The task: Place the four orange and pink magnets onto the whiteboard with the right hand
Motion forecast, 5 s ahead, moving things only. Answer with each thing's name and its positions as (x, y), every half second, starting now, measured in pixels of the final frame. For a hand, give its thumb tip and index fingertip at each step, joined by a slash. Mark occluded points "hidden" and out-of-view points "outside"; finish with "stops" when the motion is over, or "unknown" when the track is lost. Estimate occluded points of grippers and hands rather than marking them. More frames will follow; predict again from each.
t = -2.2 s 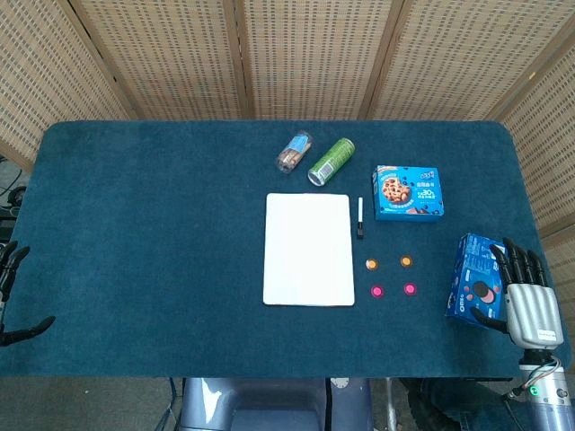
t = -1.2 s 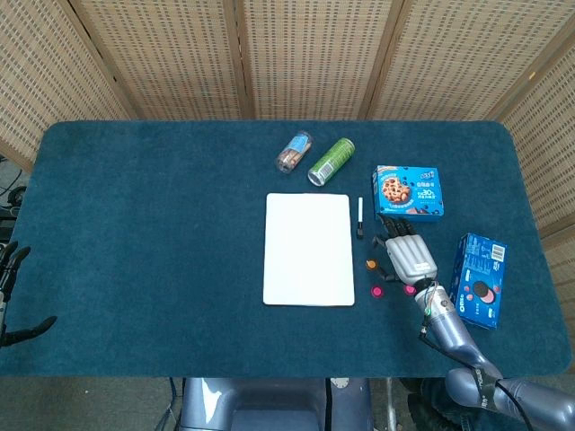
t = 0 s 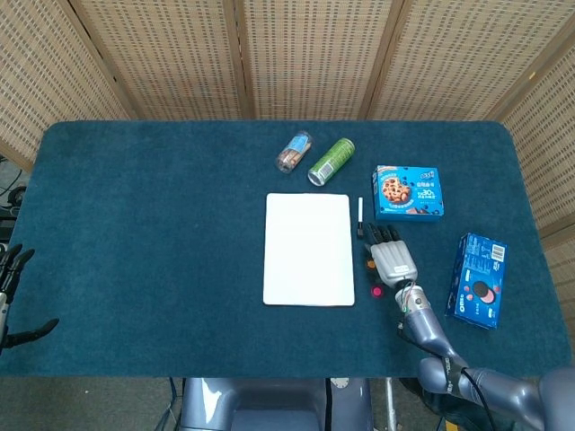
orange round magnet: (371, 264) (371, 264) (370, 264) (357, 260) (324, 253) (301, 255) stops
left robot hand: (58, 321)/(34, 251) (58, 320)/(34, 251) (59, 321)/(35, 251) (59, 321)/(35, 252) (60, 321)/(37, 252) (62, 323)/(41, 253) (66, 325)/(48, 255) (69, 325)/(51, 256) stops
right robot hand: (373, 271)/(368, 256) (371, 270)/(370, 257) (371, 271)/(369, 257) (358, 267)/(356, 253) (328, 261)/(323, 235) (335, 261)/(326, 223) (391, 266)/(385, 245) (406, 268)/(402, 250) (411, 268)/(409, 251) (406, 268)/(405, 253) (406, 268)/(404, 254)

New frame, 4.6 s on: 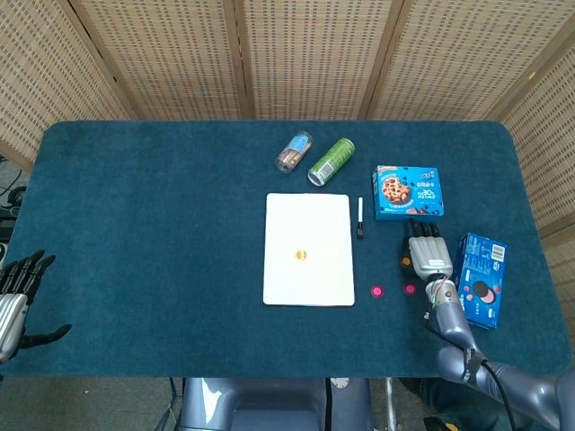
orange round magnet: (406, 261) (406, 261) (407, 262) (407, 263) (408, 263) (401, 261) (371, 255) hidden hidden hidden (338, 251)
right robot hand: (406, 268)/(404, 253) (406, 268)/(404, 254) (406, 268)/(404, 255) (406, 269)/(405, 256) (407, 269)/(406, 257) (401, 267)/(399, 254) (370, 262)/(368, 247) (345, 259)/(340, 240) (339, 260)/(329, 224) (381, 281)/(374, 253) (408, 294)/(403, 274)

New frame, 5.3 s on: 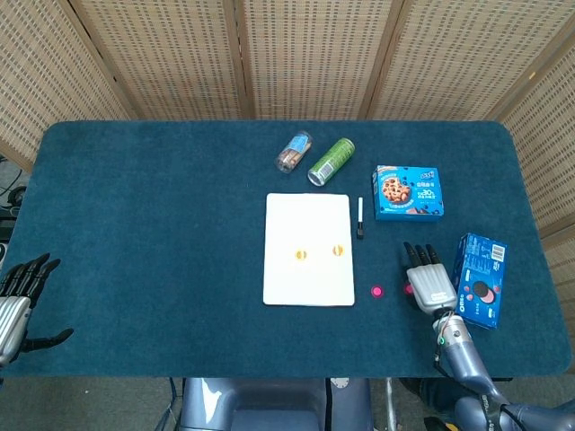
pink round magnet: (410, 288) (410, 288) (410, 288) (411, 288) (410, 289) (406, 287) (386, 274) hidden hidden (302, 284) (302, 284)
right robot hand: (410, 295)/(405, 278) (410, 295)/(404, 279) (411, 295)/(407, 281) (411, 295)/(408, 281) (411, 295)/(407, 281) (408, 293)/(404, 279) (389, 281)/(384, 267) (344, 279)/(337, 263) (305, 288)/(295, 267) (315, 288)/(298, 253) (364, 290)/(355, 261)

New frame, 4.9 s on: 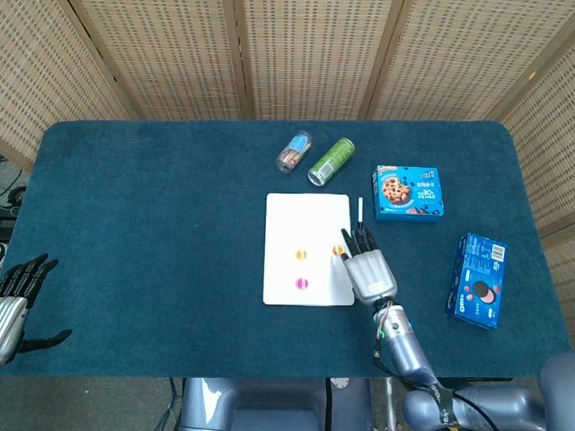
pink round magnet: hidden (376, 291) (376, 291) (376, 291) (376, 291) (376, 291) (376, 293) (372, 291) (353, 281) (341, 278) (339, 278)
right robot hand: (355, 287)/(344, 258) (380, 296)/(374, 270) (378, 297)/(371, 275) (378, 298)/(372, 279) (378, 298)/(374, 281) (379, 298)/(376, 283) (379, 300)/(376, 285) (376, 298)/(372, 283) (358, 288)/(353, 273) (346, 286)/(340, 270) (345, 286)/(336, 264)

